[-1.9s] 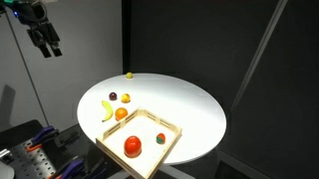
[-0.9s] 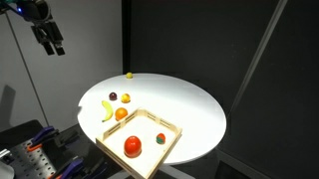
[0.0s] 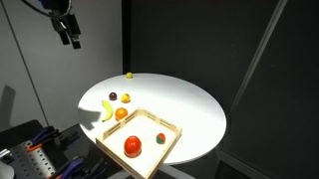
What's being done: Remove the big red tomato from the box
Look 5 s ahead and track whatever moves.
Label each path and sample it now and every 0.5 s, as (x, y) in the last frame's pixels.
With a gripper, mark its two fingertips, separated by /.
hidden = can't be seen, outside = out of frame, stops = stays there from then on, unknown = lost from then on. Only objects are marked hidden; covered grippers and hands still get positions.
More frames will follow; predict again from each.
gripper: (77, 49)/(67, 46) (90, 53)/(79, 47) (104, 63)/(93, 57) (118, 74)/(106, 66) (124, 88)/(113, 79) (124, 89)/(113, 80) (123, 89)/(113, 80) (126, 92)/(115, 82) (130, 99)/(118, 87) (140, 107)/(126, 96) (142, 123)/(128, 111)

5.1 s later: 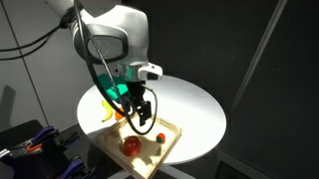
gripper: (141, 125)/(128, 113) (141, 136)/(128, 123) (140, 138)/(127, 127) (141, 141)/(128, 130) (141, 141)/(128, 130) (140, 142)/(127, 131) (141, 142)/(128, 131) (141, 144)/(128, 133) (140, 147)/(127, 137) (140, 149)/(128, 139) (140, 149)/(129, 140)

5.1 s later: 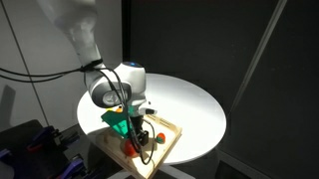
big red tomato: (132, 147) (131, 145) (131, 140) (131, 134) (126, 128) (119, 121) (113, 115) (112, 112) stops
gripper: (140, 149)/(129, 140) (138, 148)/(127, 139) (139, 144)/(128, 135) (139, 138)/(127, 129) (138, 128)/(126, 120) (132, 120)/(119, 113) (120, 116)/(108, 110) (118, 113)/(106, 108) stops

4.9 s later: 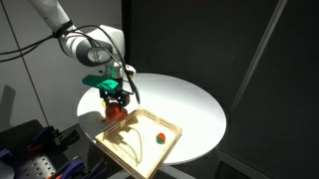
big red tomato: (113, 111) (114, 109) (113, 102) (113, 100) (114, 99) (114, 98) (115, 100) (117, 102) (131, 104) (152, 100) (161, 92)
gripper: (121, 112)/(108, 107) (122, 110)/(109, 105) (120, 103)/(107, 99) (118, 99)/(106, 96) (118, 100)/(107, 97) (121, 97)/(112, 94) (123, 99)/(114, 96) (123, 102)/(115, 98) (124, 102)/(114, 98) (125, 100)/(114, 96) (121, 96)/(110, 92)

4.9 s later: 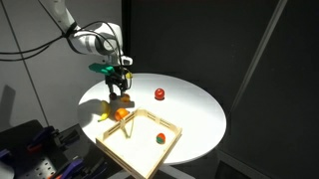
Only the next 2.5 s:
big red tomato: (159, 93) (164, 87) (161, 80) (159, 76) stops
gripper: (122, 97)/(112, 93) (117, 94)/(106, 90) (114, 94)/(101, 89) stops

